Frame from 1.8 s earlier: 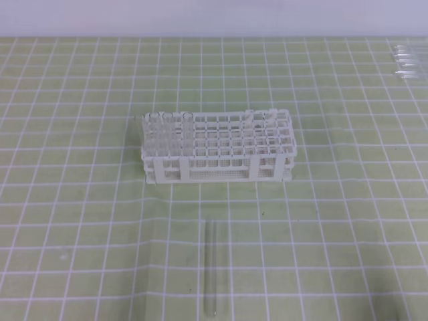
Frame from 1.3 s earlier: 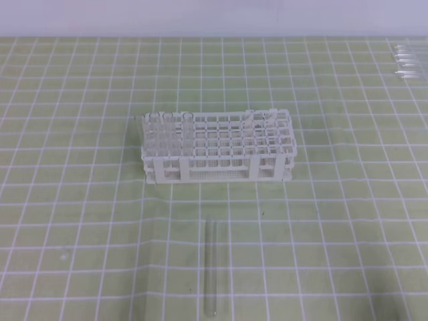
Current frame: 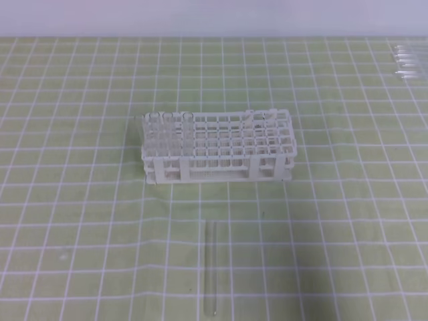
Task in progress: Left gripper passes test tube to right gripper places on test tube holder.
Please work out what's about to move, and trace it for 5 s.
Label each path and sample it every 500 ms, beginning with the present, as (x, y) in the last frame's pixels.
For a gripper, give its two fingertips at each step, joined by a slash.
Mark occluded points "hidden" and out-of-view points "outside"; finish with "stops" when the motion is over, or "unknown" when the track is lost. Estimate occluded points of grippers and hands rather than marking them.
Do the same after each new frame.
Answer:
left gripper: outside outside (173, 251)/(176, 257) (204, 264)/(210, 267) (201, 257)/(233, 265) (209, 258)/(251, 271) (200, 268)/(238, 280) (193, 270)/(226, 279) (197, 272)/(227, 281) (198, 274)/(226, 282) (200, 275)/(224, 282)

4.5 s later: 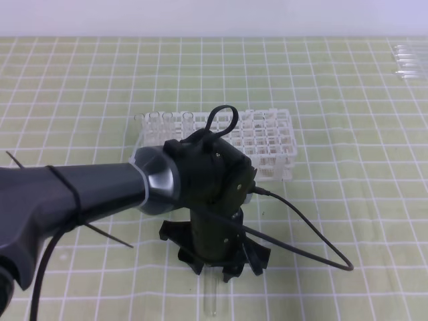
clear glass test tube: (211, 268) (211, 268) (210, 264) (208, 255) (209, 189) (164, 194) (162, 189) (175, 193) (181, 187) (179, 159) (182, 164)
left gripper: (198, 274)/(226, 282) (200, 275)/(224, 282) (201, 273)/(221, 280) (200, 266)/(213, 272) (197, 206)/(206, 211) (156, 207)/(171, 213) (159, 199)/(173, 209) (173, 197)/(187, 210) (180, 191)/(194, 205) (181, 162)/(197, 178) (183, 167)/(199, 184)
right gripper: outside outside outside outside outside (405, 138)/(410, 122) (339, 102)/(345, 86) (280, 133)/(295, 117) (216, 149)/(256, 123) (185, 145)/(230, 112) (172, 141)/(214, 112)

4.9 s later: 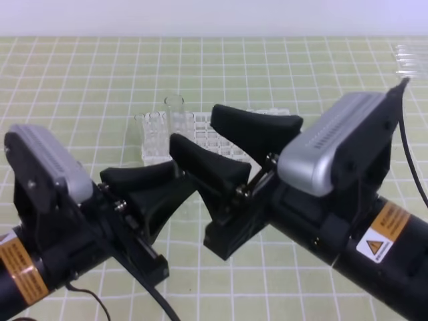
clear glass test tube: (180, 160) (188, 176) (196, 184) (196, 182) (197, 179) (202, 176) (209, 172) (225, 164) (241, 157) (256, 148) (271, 133)
left gripper: (181, 163)/(197, 180) (188, 179)/(203, 197) (190, 188)/(204, 207) (190, 187)/(204, 206) (190, 185)/(204, 207) (190, 181)/(208, 213) (181, 184)/(202, 223) (134, 217)/(152, 246) (88, 249)/(103, 269) (51, 275)/(64, 288) (51, 274)/(64, 287)
right gripper: (172, 141)/(215, 112) (168, 140)/(210, 113) (158, 142)/(197, 116) (160, 137)/(187, 120) (162, 133)/(180, 122) (168, 130)/(185, 118) (177, 126)/(193, 114) (194, 119)/(210, 108) (212, 112)/(228, 101) (229, 103)/(245, 93) (244, 85)/(261, 76)

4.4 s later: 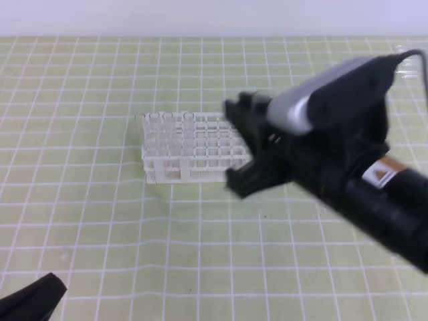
clear glass test tube: (253, 151) (268, 136) (282, 122) (297, 107) (296, 103) (280, 92) (256, 90) (234, 100) (211, 111) (205, 116) (203, 119)
right gripper: (226, 106)/(242, 96) (241, 89)/(258, 80) (257, 72)/(273, 63) (272, 54)/(289, 46) (271, 49)/(288, 41) (253, 39)/(270, 30) (231, 40)/(247, 31) (211, 55)/(225, 47) (192, 69)/(204, 62) (186, 75)/(197, 69) (183, 80)/(194, 73)

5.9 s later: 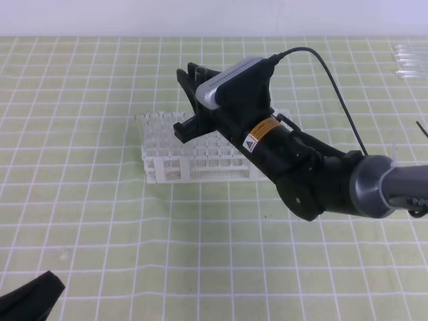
clear glass test tube: (200, 113) (200, 118) (199, 123) (199, 126) (200, 128) (200, 142) stops
right gripper: (179, 72)/(190, 66) (179, 79)/(190, 73) (179, 87)/(189, 80) (179, 92)/(189, 85) (178, 89)/(191, 81) (173, 85)/(196, 73) (216, 59)/(228, 51) (280, 102)/(289, 93) (329, 114)/(337, 103) outside outside

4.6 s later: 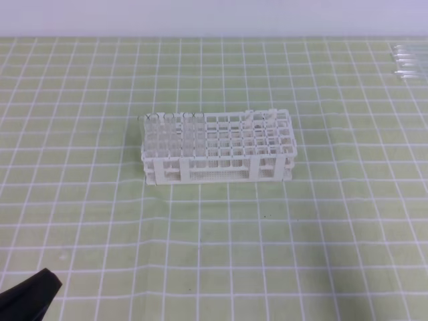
left gripper: (46, 270)/(61, 284) (46, 270)/(61, 284) (46, 270)/(61, 284) (46, 270)/(61, 284) (44, 269)/(59, 282) (42, 267)/(56, 280) (22, 257)/(37, 270) (36, 266)/(48, 279) (14, 255)/(24, 265) outside outside

